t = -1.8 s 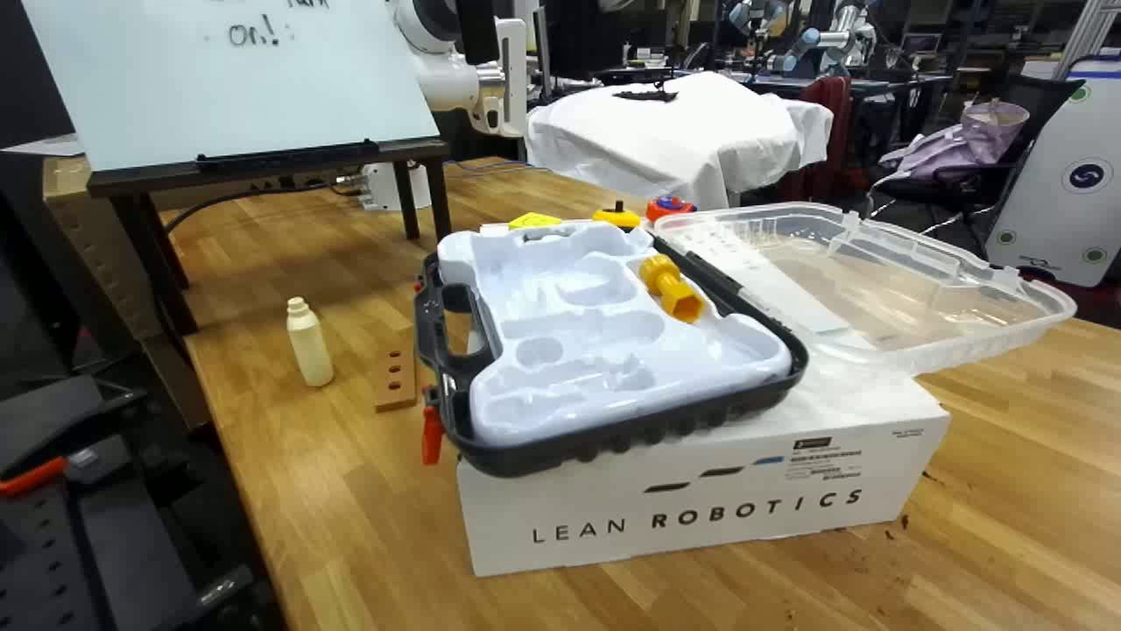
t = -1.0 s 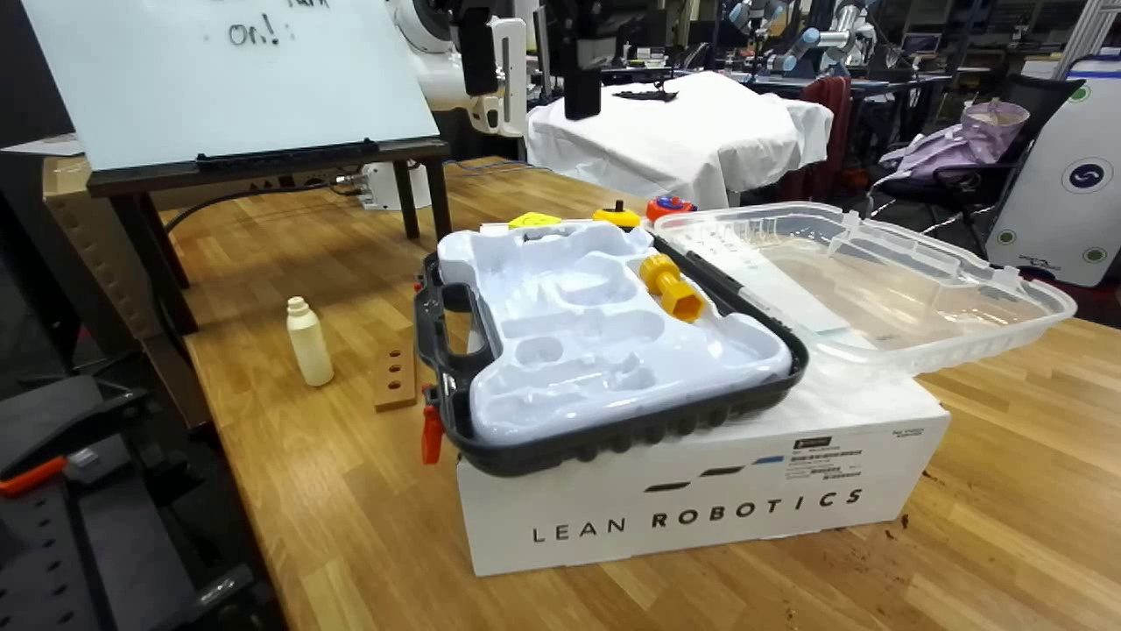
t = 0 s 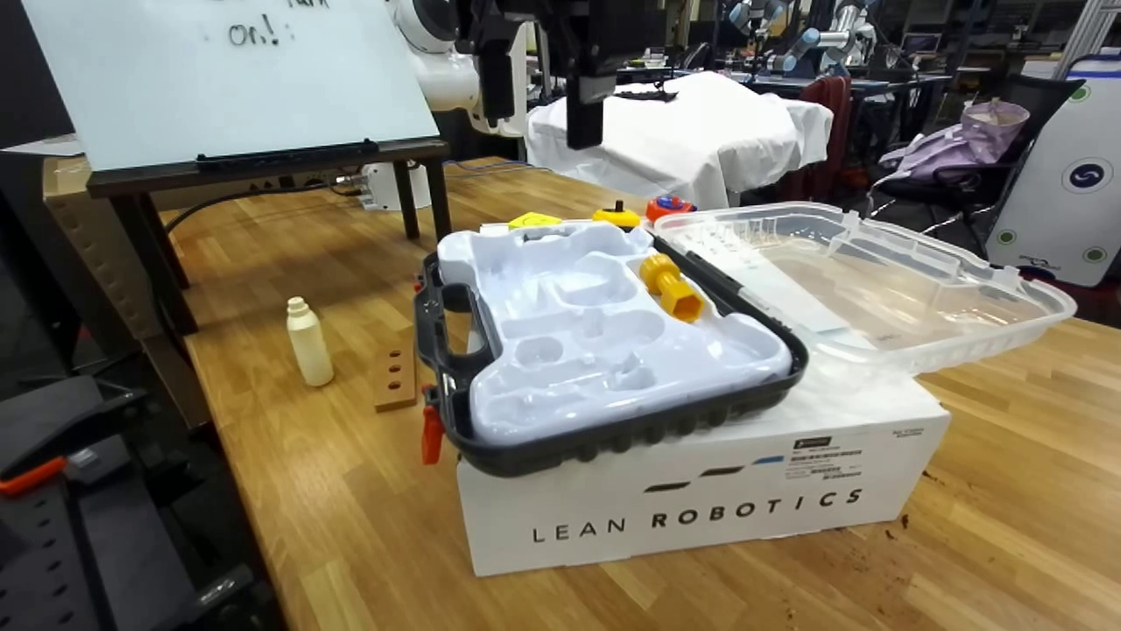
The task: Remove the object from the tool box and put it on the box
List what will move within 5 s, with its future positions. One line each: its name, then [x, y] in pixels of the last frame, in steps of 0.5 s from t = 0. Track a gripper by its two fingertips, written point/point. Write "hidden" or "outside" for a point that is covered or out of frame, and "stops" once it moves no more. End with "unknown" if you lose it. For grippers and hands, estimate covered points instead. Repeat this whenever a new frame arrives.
gripper: [584, 140]/[502, 117] [552, 152]/[479, 106] [562, 155]/[488, 110] [562, 156]/[488, 110] [626, 186]/[559, 140] [703, 240]/[640, 193] [713, 282]/[656, 236] [705, 306]/[651, 256] [699, 318]/[646, 268] [698, 318]/[644, 270] [680, 314]/[641, 277]

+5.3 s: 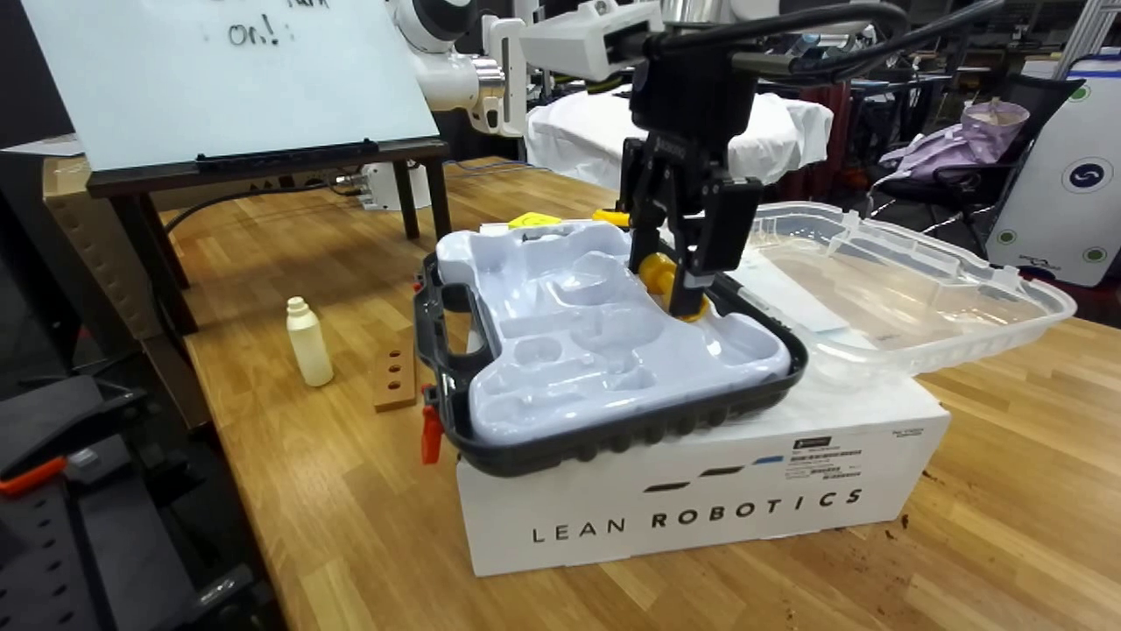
orange plastic toy socket: [673, 287] [626, 214] [578, 164] [531, 150] [483, 135] [443, 117] [422, 107] [421, 110] [438, 114] [489, 140] [521, 183]
gripper: [681, 312]/[642, 276] [688, 225]/[641, 193] [568, 175]/[508, 151] [495, 136]/[423, 119] [495, 141]/[424, 123] [493, 120]/[413, 118] [456, 111]/[380, 114] [458, 112]/[383, 115] [479, 102]/[404, 108] [524, 149]/[459, 152] [556, 191]/[496, 192]

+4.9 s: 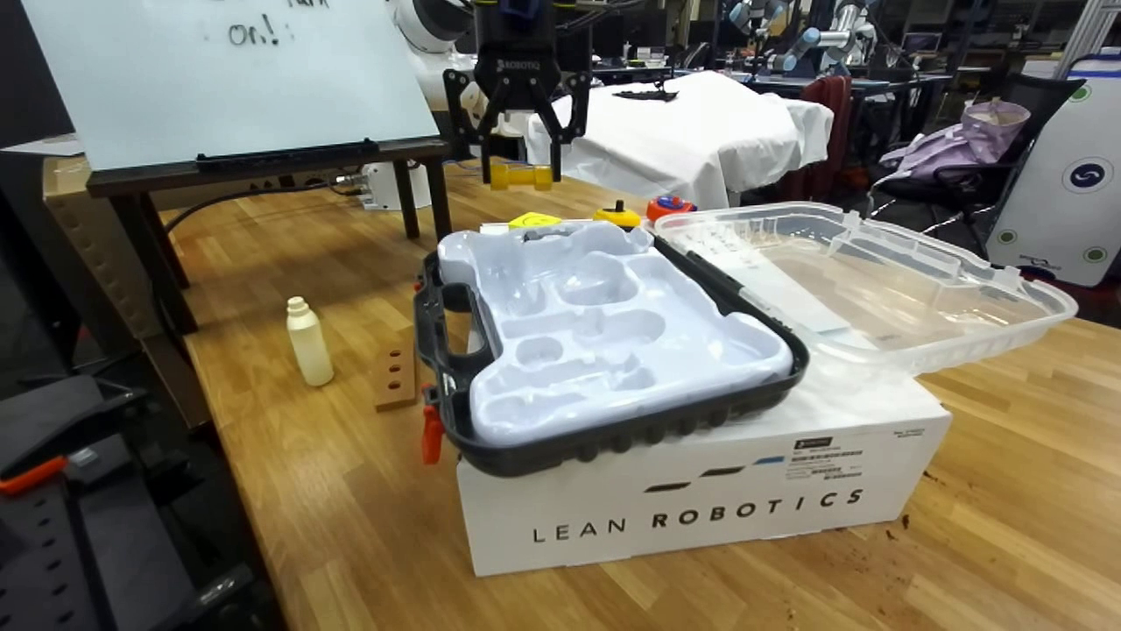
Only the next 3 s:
orange plastic toy socket: [520, 175] [522, 203] hidden hidden hidden hidden hidden
gripper: [552, 181]/[492, 183] [552, 212]/[493, 211] [547, 229]/[487, 227] [548, 245]/[483, 241] [546, 222]/[467, 217] [454, 135]/[359, 124] [422, 125]/[321, 112]

